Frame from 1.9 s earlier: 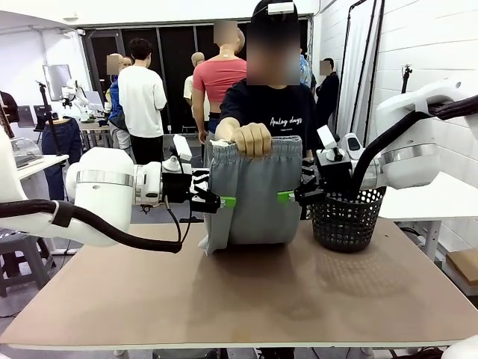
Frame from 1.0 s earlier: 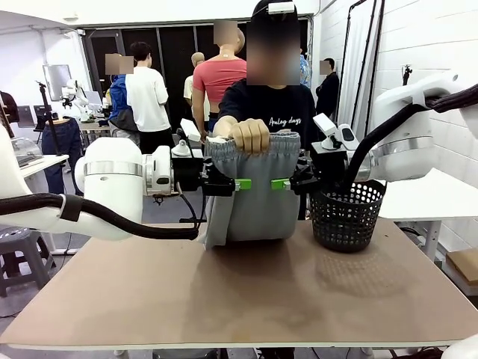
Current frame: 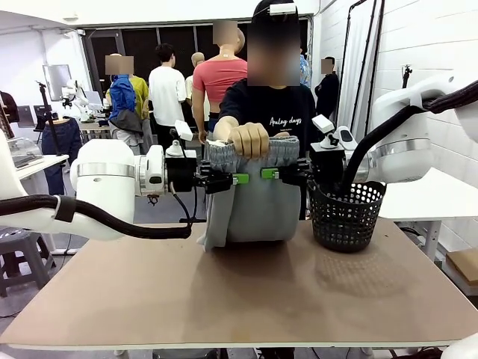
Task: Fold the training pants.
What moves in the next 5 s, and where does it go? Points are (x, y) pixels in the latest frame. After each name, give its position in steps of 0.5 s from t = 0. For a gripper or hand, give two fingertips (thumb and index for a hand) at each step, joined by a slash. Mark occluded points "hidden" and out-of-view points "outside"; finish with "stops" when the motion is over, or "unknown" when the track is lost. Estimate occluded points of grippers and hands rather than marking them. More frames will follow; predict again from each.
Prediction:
hand on the left: (257, 148)/(264, 155) (258, 144)/(266, 150) (263, 138)/(259, 128) (267, 134)/(254, 111) outside outside outside outside outside outside (226, 152)/(226, 162)
hand on the right: outside outside outside outside (291, 215)/(294, 226) outside outside outside outside outside (259, 135)/(256, 146)
robot's left gripper: (249, 178)/(246, 172) (242, 173)/(242, 173) stops

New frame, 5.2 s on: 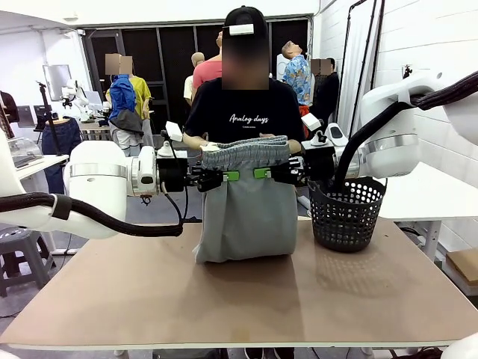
gray training pants: (247, 200) (247, 203) (247, 203) (247, 203) (247, 203) (247, 203) (247, 203) (247, 203) (248, 206) (248, 210) (249, 212)
hand on the left: (226, 152)/(226, 162) outside outside outside outside (217, 146)/(219, 153) (215, 149)/(217, 156) (213, 140)/(214, 144) (217, 138)/(210, 141) (220, 136)/(206, 138) (223, 138)/(220, 132)
hand on the right: (259, 135)/(256, 146) outside outside outside outside (272, 145)/(270, 153) (273, 148)/(272, 155) (272, 137)/(271, 140) (268, 135)/(271, 144) (265, 134)/(270, 147) (262, 141)/(265, 156)

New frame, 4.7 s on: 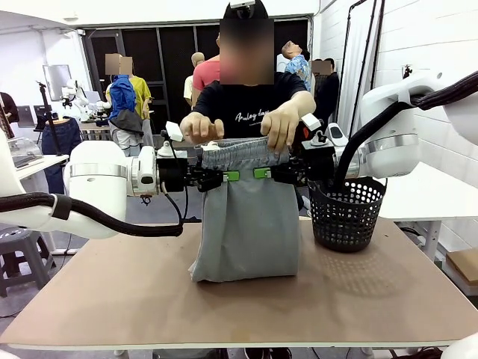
hand on the left: (221, 135)/(205, 137) (225, 139)/(230, 129) (227, 124)/(256, 144) (251, 150)/(254, 155) stops
hand on the right: (264, 133)/(270, 148) (261, 146)/(262, 161) (261, 146)/(260, 159) (268, 137)/(270, 146) (295, 111)/(300, 113) outside outside outside (305, 207)/(308, 216) stops
robot's right gripper: (254, 173)/(254, 174) (254, 173)/(254, 174) (254, 173)/(254, 174) (254, 172)/(254, 173) (254, 172)/(254, 173) (254, 172)/(254, 173) (254, 172)/(254, 173) (254, 172)/(254, 173) (254, 172)/(254, 175) (257, 169)/(259, 178) (260, 167)/(263, 179)

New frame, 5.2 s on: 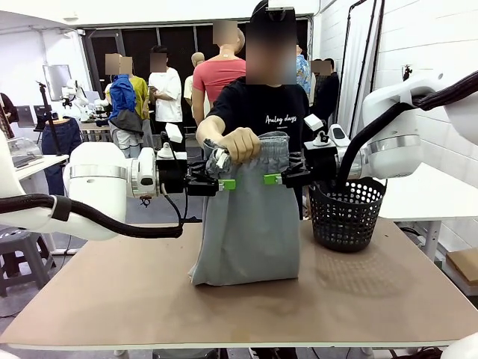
hand on the left: (250, 150)/(255, 155) (251, 150)/(257, 155) (251, 150)/(257, 156) (251, 151)/(257, 157) (252, 152)/(259, 158) (255, 154)/(262, 160) stops
robot's left gripper: (235, 184)/(230, 169) (231, 186)/(224, 171) (223, 186)/(215, 171) (219, 188)/(210, 173) (216, 186)/(206, 172) (215, 187)/(206, 173) (214, 188)/(205, 174) (218, 194)/(211, 178) (221, 190)/(215, 174) (229, 194)/(226, 177) (229, 198)/(228, 181)
robot's right gripper: (261, 166)/(264, 179) (265, 166)/(267, 179) (276, 171)/(277, 184) (283, 168)/(283, 181) (286, 168)/(284, 180) (283, 173)/(282, 185) (280, 177)/(280, 188) (273, 180)/(275, 190) (267, 183)/(270, 193) (265, 179)/(268, 189) (262, 179)/(266, 188)

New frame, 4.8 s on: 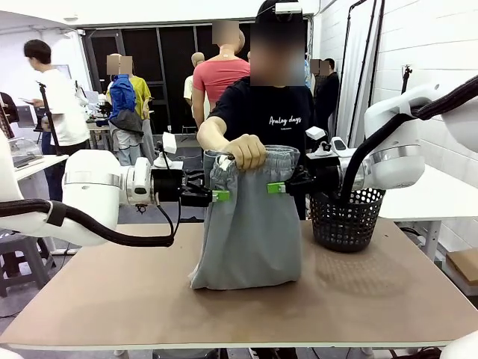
hand on the left: (255, 157)/(261, 163) (253, 157)/(260, 163) (255, 159)/(262, 165) (253, 158)/(261, 165) (252, 156)/(259, 163) (253, 158)/(260, 166) (257, 155)/(267, 159) (271, 148)/(270, 142) (277, 137)/(275, 123) outside outside
robot's left gripper: (230, 196)/(228, 179) (232, 200)/(230, 183) (240, 199)/(236, 184) (238, 197)/(234, 186) (241, 191)/(239, 187) stops
robot's right gripper: (263, 179)/(267, 188) (262, 178)/(266, 189) (262, 183)/(265, 197) (261, 186)/(263, 197) (257, 188)/(258, 192) stops

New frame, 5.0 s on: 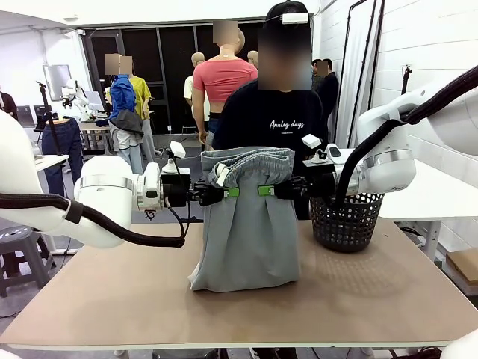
gray training pants: (248, 221) (248, 221) (248, 221) (248, 221) (248, 221) (248, 221) (248, 219) (246, 210) (243, 195) (241, 182) (241, 170)
black perforated basket: (346, 215) (346, 215) (346, 215) (346, 215) (346, 215) (345, 214) (342, 206) (340, 186) (358, 165) (372, 160) (379, 165)
hand on the right: outside outside outside outside outside outside outside outside (346, 147)/(351, 157) (345, 152)/(348, 161) (343, 160)/(344, 168)
robot's left gripper: (239, 191)/(239, 190) (239, 191)/(239, 190) (239, 191)/(239, 190) (239, 191)/(239, 190) (239, 191)/(239, 190) (239, 191)/(239, 190) (239, 192)/(238, 191) (238, 186)/(238, 185) (233, 145)/(233, 145) (233, 140)/(233, 140) (231, 139)/(231, 138)
robot's right gripper: (257, 190)/(258, 191) (257, 190)/(258, 191) (257, 190)/(258, 191) (257, 190)/(258, 191) (257, 190)/(258, 191) (257, 190)/(258, 191) (257, 190)/(258, 191) (255, 183)/(255, 184) (251, 142)/(251, 143) (249, 135)/(249, 136) (251, 136)/(251, 137)

